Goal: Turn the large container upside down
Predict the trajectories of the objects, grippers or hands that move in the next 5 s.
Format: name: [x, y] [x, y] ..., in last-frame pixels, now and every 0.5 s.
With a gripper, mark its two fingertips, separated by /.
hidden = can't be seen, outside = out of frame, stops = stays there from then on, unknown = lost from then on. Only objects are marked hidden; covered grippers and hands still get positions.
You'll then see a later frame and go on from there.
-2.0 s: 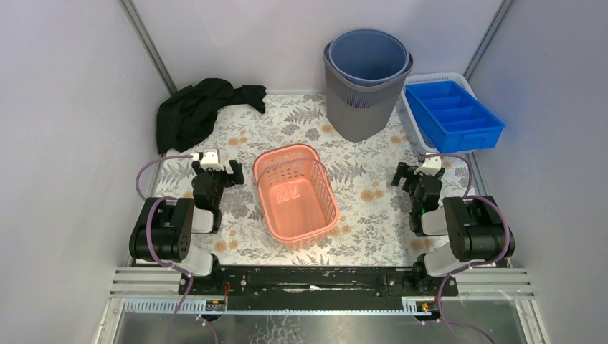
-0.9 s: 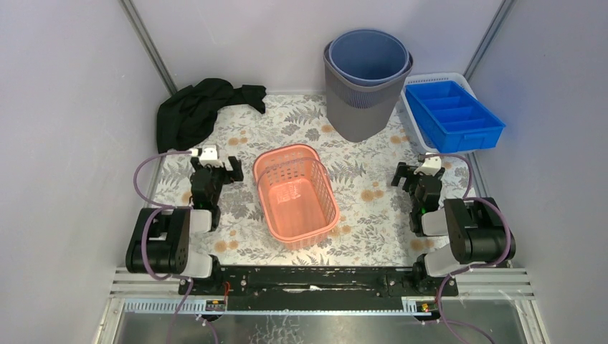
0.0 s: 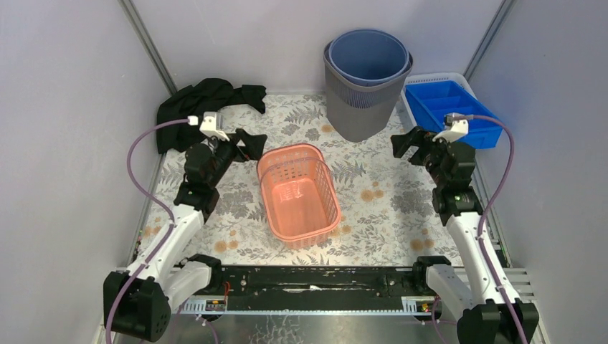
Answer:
robot's left gripper: [241, 132]/[263, 133] [264, 137]/[278, 137] [262, 152]/[275, 150] [257, 157]/[273, 151] [269, 158]/[278, 154] [279, 162]/[284, 158] [282, 165]/[286, 161] [289, 172]/[293, 169] [293, 180]/[295, 179] [297, 199]/[300, 198] [281, 191]/[290, 194]
robot's right gripper: [393, 136]/[417, 140] [366, 140]/[376, 144] [354, 143]/[360, 148] [347, 159]/[360, 165] [347, 165]/[361, 171] [346, 169]/[360, 176] [345, 169]/[359, 176] [345, 169]/[359, 176] [345, 169]/[359, 176] [344, 170]/[359, 177] [343, 171]/[354, 181]

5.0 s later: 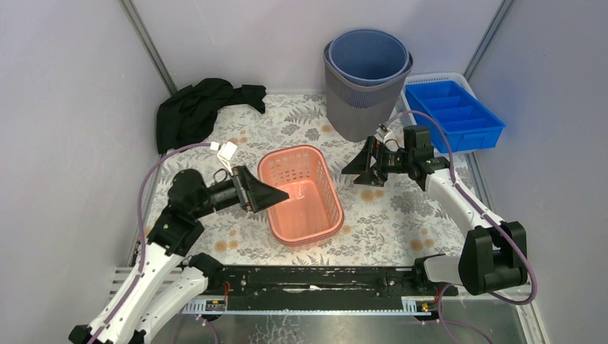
pink perforated basket: [301, 197] [301, 197] [301, 197] [301, 197] [301, 197] [301, 197] [301, 197] [301, 196] [303, 195] [306, 193] [313, 188]
robot's left gripper: [281, 191]/[289, 194] [276, 195]/[284, 197] [264, 190]/[276, 188] [255, 196]/[269, 193] [243, 199]/[261, 192] [243, 204]/[265, 199] [237, 201]/[259, 197] [234, 200]/[256, 196] [229, 200]/[251, 198] [227, 201]/[248, 199] [223, 196]/[244, 196]
robot's right gripper: [343, 171]/[354, 181] [332, 166]/[348, 163] [301, 184]/[325, 172] [289, 186]/[313, 174] [291, 182]/[316, 173] [293, 183]/[318, 173] [276, 195]/[300, 189] [258, 211]/[280, 202] [266, 208]/[277, 203] [270, 208]/[275, 206] [279, 199]/[281, 198]

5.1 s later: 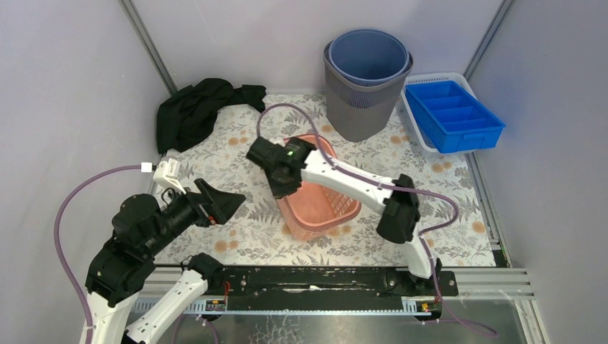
pink perforated basket: [315, 186] [325, 164] [317, 161] [296, 169] [287, 168] [281, 168] [265, 169] [253, 170] [254, 169] [267, 165] [270, 165]
robot's left gripper: [223, 196]/[244, 195] [223, 194]/[244, 192] [230, 186]/[252, 182] [233, 180]/[255, 177] [233, 178]/[254, 175] [229, 177]/[250, 174] [228, 177]/[249, 174] [227, 179]/[248, 175] [227, 179]/[248, 175] [228, 178]/[250, 174] [231, 177]/[253, 173]
robot's right gripper: [281, 196]/[284, 195] [301, 162]/[304, 161] [302, 157]/[304, 158] [296, 153]/[296, 155] [293, 147]/[293, 149] [291, 144]/[290, 146] [275, 147]/[274, 149] [262, 150]/[261, 152] [263, 149]/[263, 150] [276, 146]/[275, 148] [284, 148]/[282, 153]

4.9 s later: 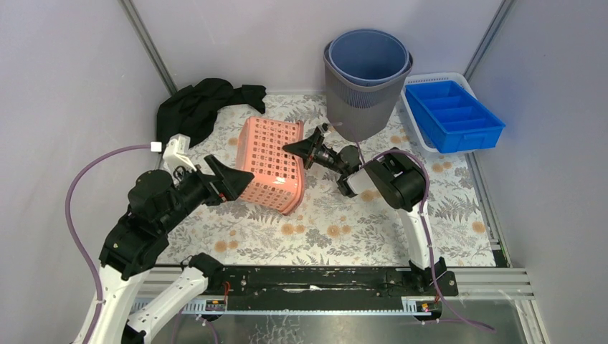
robot's right gripper: [283, 148]/[281, 152] [289, 155]/[287, 162] [292, 156]/[290, 164] [292, 158]/[292, 165] [293, 160]/[294, 168] [294, 162]/[295, 170] [295, 167]/[297, 174] [296, 168]/[298, 175] stops

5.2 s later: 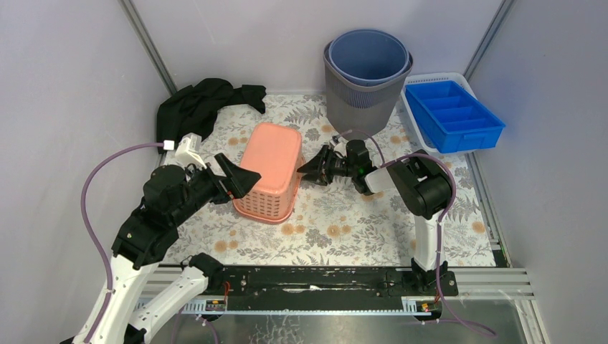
pink perforated basket: [269, 173] [269, 174] [269, 174] [269, 174] [266, 173] [260, 174] [249, 178] [237, 179] [225, 178] [213, 178] [196, 177]
robot's left gripper: [238, 179]/[259, 173] [238, 179]/[259, 174] [239, 179]/[260, 174] [239, 181]/[259, 175] [238, 181]/[259, 176] [237, 182]/[257, 177] [236, 182]/[256, 177] [232, 184]/[252, 180] [227, 184]/[248, 181] stops
robot's right gripper: [298, 170]/[302, 177] [301, 176]/[305, 182] [302, 178]/[307, 183] [296, 176]/[302, 180] [296, 179]/[299, 181] [290, 176]/[291, 176] [279, 176]/[280, 176] [269, 182]/[270, 182] [257, 180]/[258, 181] [244, 177]/[245, 178] [230, 181]/[231, 182]

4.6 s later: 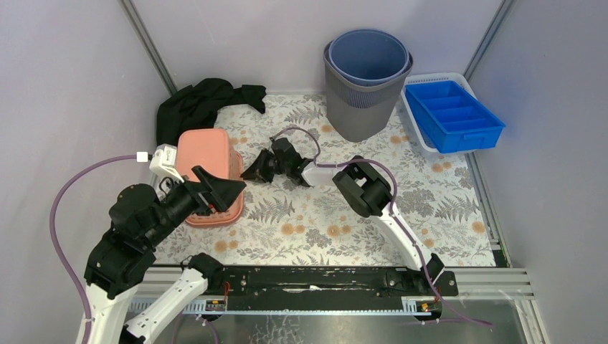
pink perforated basket: [210, 178] [193, 177] [184, 175] stops
robot's left gripper: [223, 184]/[244, 182] [222, 186]/[243, 183] [218, 185]/[240, 183] [218, 185]/[240, 183] [220, 171]/[243, 168] [246, 170]/[270, 166] [261, 180]/[283, 177] [265, 179]/[287, 176] stops
robot's right gripper: [242, 177]/[243, 178] [228, 182]/[229, 183] [219, 176]/[221, 179] [220, 175]/[224, 181] [246, 153]/[252, 161] [325, 129]/[340, 132] [404, 104]/[420, 110] [417, 117]/[432, 120] [428, 121]/[447, 125] [429, 121]/[448, 125] [426, 128]/[439, 131]

